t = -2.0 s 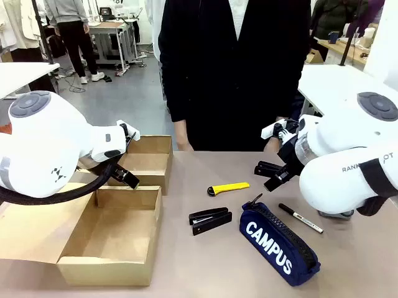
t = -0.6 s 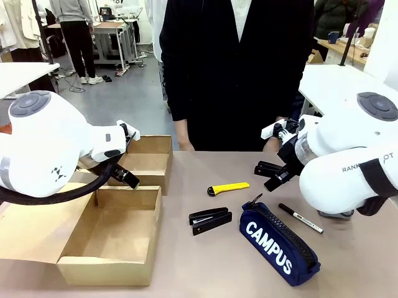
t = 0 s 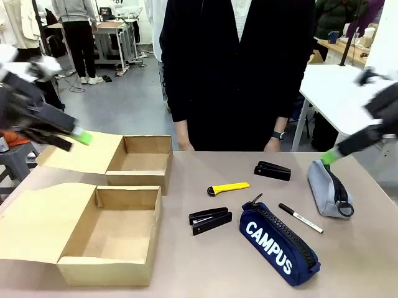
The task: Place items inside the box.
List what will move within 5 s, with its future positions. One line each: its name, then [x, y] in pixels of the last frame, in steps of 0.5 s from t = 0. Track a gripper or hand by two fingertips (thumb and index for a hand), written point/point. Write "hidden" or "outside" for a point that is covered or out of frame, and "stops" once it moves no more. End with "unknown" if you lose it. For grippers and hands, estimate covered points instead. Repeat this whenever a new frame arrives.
navy CAMPUS pencil case: [279, 243] [279, 243] [279, 243] [279, 243] [279, 243] [279, 243] [284, 212] [190, 151] [132, 148] [132, 155] [132, 161]
right gripper: [322, 160]/[333, 158] outside outside outside outside outside outside outside outside outside [340, 163]/[365, 165]
hand on the left: [194, 154]/[189, 165] [194, 154]/[189, 165] [194, 154]/[189, 165] [212, 135]/[209, 147] [270, 168]/[266, 178] [290, 215]/[305, 240] [287, 191]/[297, 206] [188, 131]/[186, 137] [136, 136]/[131, 137] [140, 145]/[135, 152] [145, 148]/[141, 159]

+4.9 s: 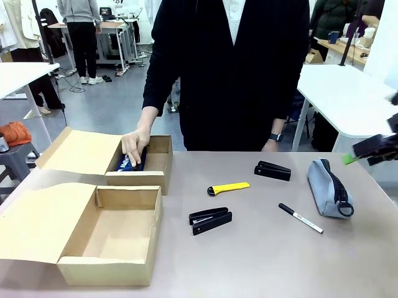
grey CAMPUS pencil case: [330, 189] [330, 189] [330, 189] [330, 189] [330, 189] [342, 189] [353, 190] [360, 194] [368, 198] [385, 192] [397, 188]
black stapler: [210, 221] [210, 221] [210, 221] [210, 221] [210, 221] [210, 221] [210, 221] [210, 221] [210, 222] [205, 219] [188, 171]
right gripper: [344, 161]/[368, 163] [324, 172]/[352, 173] [310, 183]/[341, 181] [312, 184]/[339, 182] [321, 184]/[335, 183] [335, 183]/[348, 182] [348, 183]/[360, 182] [356, 188]/[369, 186] [364, 193]/[377, 190] [382, 185]/[391, 185] outside
hand on the left: [142, 152]/[139, 163] [154, 134]/[149, 143] [189, 128]/[186, 133] [164, 149]/[160, 160] [160, 150]/[156, 161] [162, 149]/[158, 160] [169, 154]/[164, 165] [197, 184]/[182, 196] [225, 213]/[201, 227] [224, 221]/[210, 235] [199, 166]/[196, 176]
hand on the right: [261, 155]/[264, 165] [254, 154]/[257, 164] [246, 153]/[250, 163] [243, 152]/[248, 161] [245, 153]/[249, 163] [246, 153]/[250, 163] [249, 154]/[252, 164] [256, 153]/[259, 162] [262, 151]/[266, 161] [266, 151]/[270, 161] [265, 153]/[269, 164]

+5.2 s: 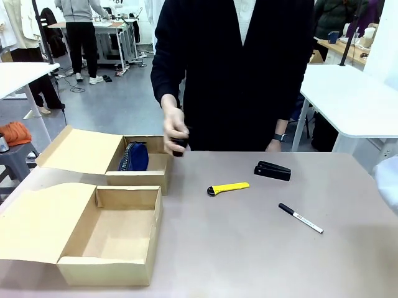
grey CAMPUS pencil case: [397, 189] [311, 201] [233, 219] [223, 212] [171, 217] [119, 222] [108, 224] [124, 226] [127, 228] stops
black stapler: [180, 140] [155, 147] [157, 160] [157, 163] hidden hidden hidden hidden hidden hidden hidden
right gripper: outside [305, 185]/[318, 188] [232, 200]/[245, 202] [222, 194]/[235, 195] [173, 197]/[185, 198] [123, 200]/[135, 201] [110, 206]/[123, 206] [123, 212]/[136, 213] [122, 221]/[136, 222] [121, 228]/[137, 229] [117, 228]/[140, 229]
hand on the left: [188, 132]/[185, 138] [156, 143]/[150, 159] [158, 160]/[146, 169] [156, 163]/[147, 169] outside outside outside outside outside outside outside
hand on the right: [265, 155]/[269, 165] [264, 156]/[267, 166] outside [264, 155]/[267, 166] outside outside outside [247, 153]/[251, 163] outside outside outside

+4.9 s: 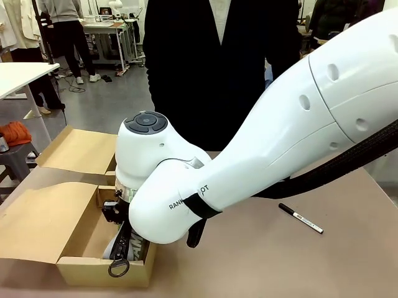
white marker with black cap: [301, 219] [301, 219] [299, 210] [277, 166] [233, 153] [185, 149] [148, 147] [148, 154] [149, 161] stops
right gripper: [119, 228]/[138, 229] [108, 225]/[150, 227] [105, 219]/[150, 221] [107, 219]/[156, 223] [159, 186]/[195, 202] [222, 144]/[242, 175] [281, 114]/[286, 157] [323, 134]/[320, 177] [365, 154]/[354, 196] [382, 162]/[368, 204] [372, 162]/[360, 203]
hand on the left: outside outside outside outside outside outside [152, 145]/[155, 151] [170, 148]/[169, 154] [189, 150]/[183, 157] outside outside
hand on the right: outside [300, 209]/[313, 212] [296, 208]/[304, 214] [276, 163]/[280, 171] [265, 150]/[268, 157] [257, 147]/[261, 153] [251, 146]/[255, 151] [254, 149]/[258, 156] [256, 152]/[260, 161] [251, 153]/[254, 162] [243, 152]/[247, 161]

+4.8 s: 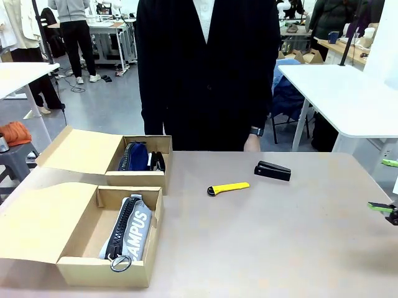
yellow utility knife: [228, 188] [228, 188] [228, 188] [228, 188] [228, 188] [220, 183] [180, 160] [147, 148] hidden hidden hidden
right gripper: [382, 162]/[368, 204] [358, 162]/[349, 200] [320, 154]/[326, 177] [294, 150]/[309, 159] [319, 163]/[326, 159] [363, 168]/[372, 164] [379, 174]/[387, 170] [366, 177]/[374, 172] [299, 171]/[309, 163] [276, 171]/[285, 160] [272, 173]/[280, 162]
hand on the left: outside outside outside [195, 153]/[189, 161] [235, 168]/[231, 177] [229, 179]/[234, 188] [179, 157]/[187, 164] [142, 146]/[146, 150] [148, 161]/[142, 165] [151, 163]/[149, 169] outside
hand on the right: [244, 152]/[248, 161] [243, 152]/[246, 161] [247, 152]/[251, 162] [253, 152]/[256, 162] [259, 152]/[262, 162] [260, 152]/[264, 162] [259, 153]/[263, 163] [258, 153]/[262, 163] [256, 153]/[260, 163] [254, 153]/[257, 163] [249, 153]/[253, 163]

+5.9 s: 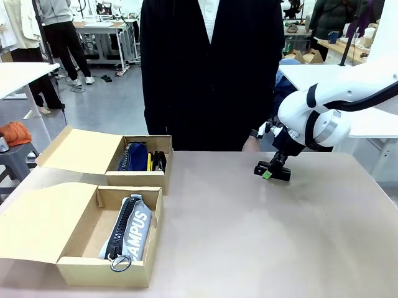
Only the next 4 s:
black stapler: [272, 171] [274, 171] [279, 173] [300, 181] [336, 194] [338, 189] [340, 184] [345, 179] [315, 173]
cardboard box with hinged lid: [112, 160] [112, 160] [112, 160] [112, 160] [113, 159] [116, 155] [120, 152] [128, 149] [138, 153]
right gripper: [264, 178]/[273, 165] [266, 177]/[273, 166] [271, 177]/[276, 168] [289, 183]/[295, 175] [321, 194]/[327, 186] [322, 187]/[329, 179] [323, 180]/[331, 172] [327, 174]/[335, 167] [298, 168]/[306, 160]
hand on the left: outside outside outside outside outside outside outside [112, 90]/[111, 110] [150, 106]/[139, 113]
hand on the right: [242, 153]/[246, 162] [244, 153]/[248, 163] [246, 153]/[250, 163] [247, 152]/[250, 162] [237, 149]/[239, 158] [186, 142]/[182, 158] [135, 136]/[125, 158] [104, 122]/[83, 151] [139, 129]/[130, 152]

